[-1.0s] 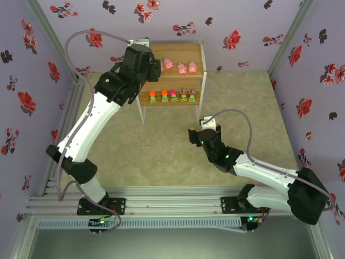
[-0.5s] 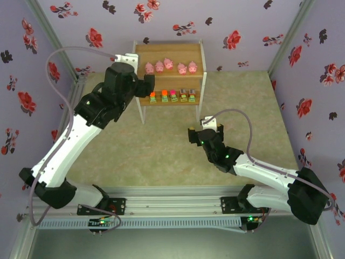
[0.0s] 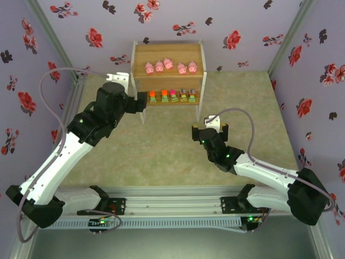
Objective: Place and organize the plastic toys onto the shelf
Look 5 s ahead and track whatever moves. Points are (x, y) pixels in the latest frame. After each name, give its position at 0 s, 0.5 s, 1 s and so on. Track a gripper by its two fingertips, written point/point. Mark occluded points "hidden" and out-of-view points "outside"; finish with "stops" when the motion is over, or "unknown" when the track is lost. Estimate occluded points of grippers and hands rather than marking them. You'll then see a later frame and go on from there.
robot's left gripper: (117, 89)/(141, 92) (107, 106)/(130, 106) (105, 118)/(126, 116) (103, 115)/(122, 112) (102, 115)/(122, 113) (96, 119)/(117, 118) (89, 120)/(110, 118) (88, 120)/(108, 117) (97, 122)/(115, 122) stops
robot's right gripper: (198, 125)/(219, 124) (211, 122)/(232, 125) (224, 123)/(244, 128) (226, 123)/(246, 129) (223, 122)/(243, 128) (218, 123)/(238, 127) (215, 123)/(235, 126) (214, 122)/(234, 126) (214, 123)/(234, 126) (216, 120)/(237, 122) (230, 116)/(250, 119)

